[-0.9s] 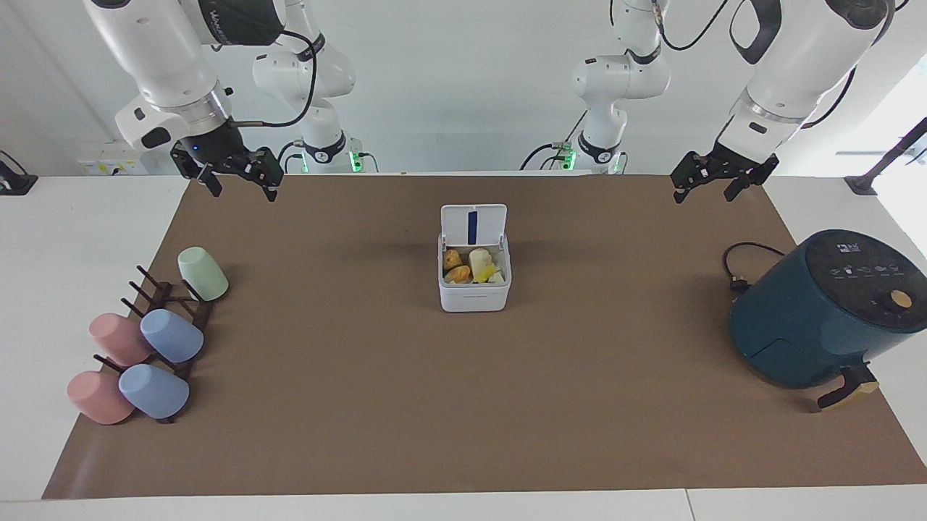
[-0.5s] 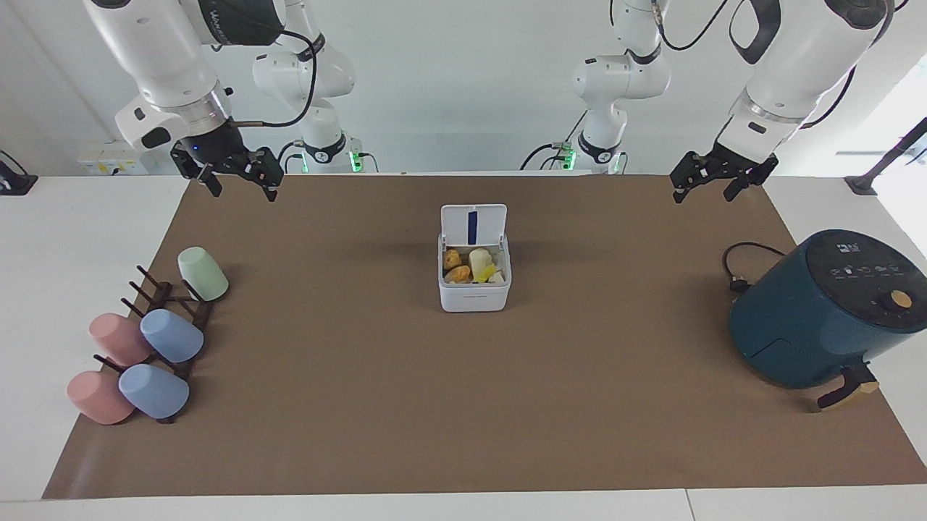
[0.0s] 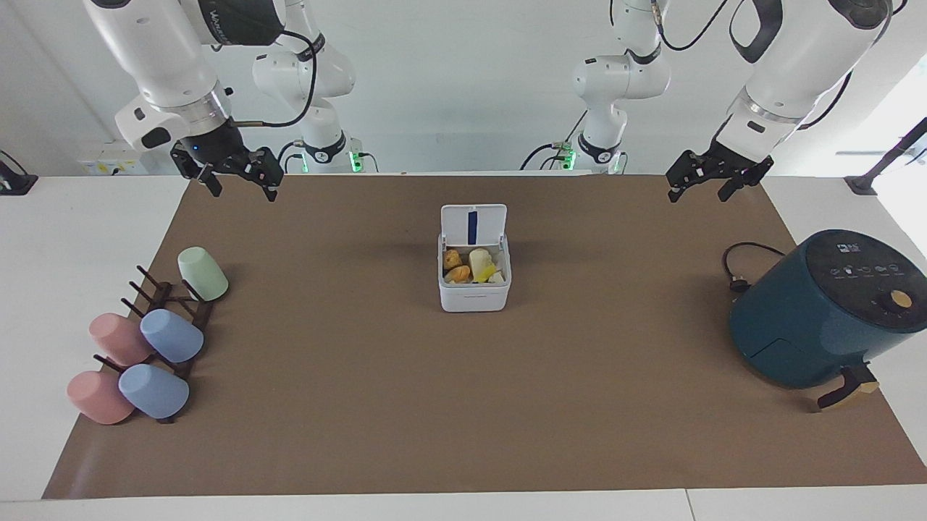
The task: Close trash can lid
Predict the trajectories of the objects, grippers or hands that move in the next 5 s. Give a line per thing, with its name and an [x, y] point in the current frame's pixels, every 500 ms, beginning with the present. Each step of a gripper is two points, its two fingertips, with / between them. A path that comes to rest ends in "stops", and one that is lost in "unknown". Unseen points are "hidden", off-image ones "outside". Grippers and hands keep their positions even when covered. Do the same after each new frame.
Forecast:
white trash can lid: [474, 224] [474, 224] [474, 224] [474, 224] [474, 225] [474, 228] [474, 236] [474, 249] [474, 255] stops
robot's left gripper: [675, 199]/[721, 198] [632, 198]/[659, 198] [537, 178]/[537, 178] [479, 183]/[479, 183] [474, 206]/[474, 206] [485, 219]/[486, 219] [483, 235]/[484, 235] [486, 255]/[486, 255] [485, 267]/[485, 267] stops

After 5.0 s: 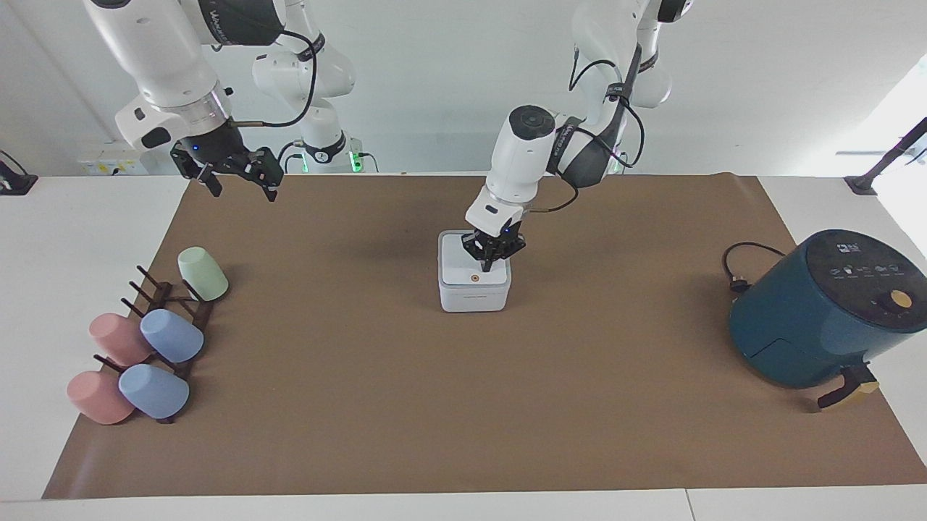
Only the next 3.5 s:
robot's left gripper: [484, 271]/[484, 271] [483, 272]/[483, 271] [481, 273]/[482, 273] [481, 274]/[481, 274] [485, 266]/[486, 266] [536, 251]/[536, 251] [653, 228]/[654, 229] [683, 213]/[708, 215]

